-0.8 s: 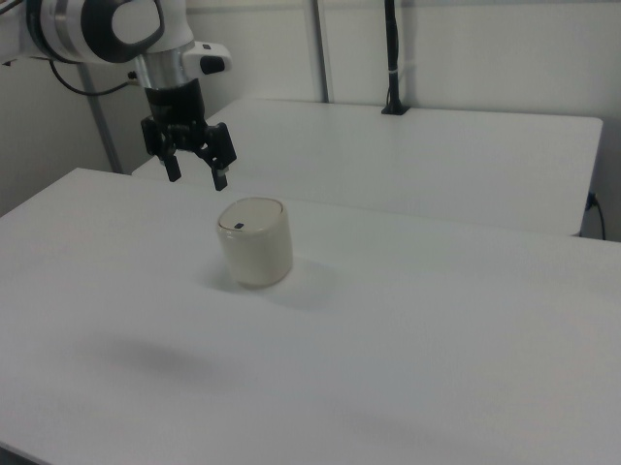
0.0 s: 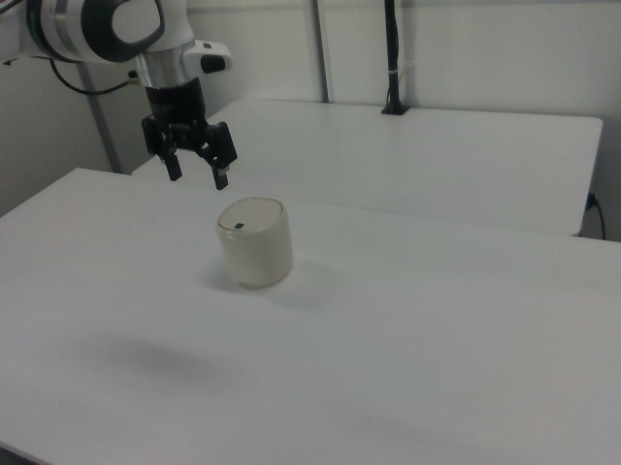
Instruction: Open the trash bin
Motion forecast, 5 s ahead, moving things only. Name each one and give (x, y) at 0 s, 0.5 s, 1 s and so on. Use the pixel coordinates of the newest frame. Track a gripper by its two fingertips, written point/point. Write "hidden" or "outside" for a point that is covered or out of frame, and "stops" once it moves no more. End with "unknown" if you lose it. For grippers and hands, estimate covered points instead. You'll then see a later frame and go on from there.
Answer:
cream trash bin lid: (250, 214) (250, 214) (250, 214) (250, 214) (250, 214) (250, 214) (250, 214) (250, 215) (252, 207) (253, 198) (255, 191)
gripper: (223, 187)/(180, 179) (212, 192)/(194, 189) (216, 191)/(215, 191) (229, 196)/(229, 196) (238, 207)/(237, 207) (243, 222)/(242, 222) (243, 223)/(242, 223) (243, 223)/(242, 223) (241, 217)/(240, 217) (215, 191)/(213, 191) (212, 183)/(202, 182)

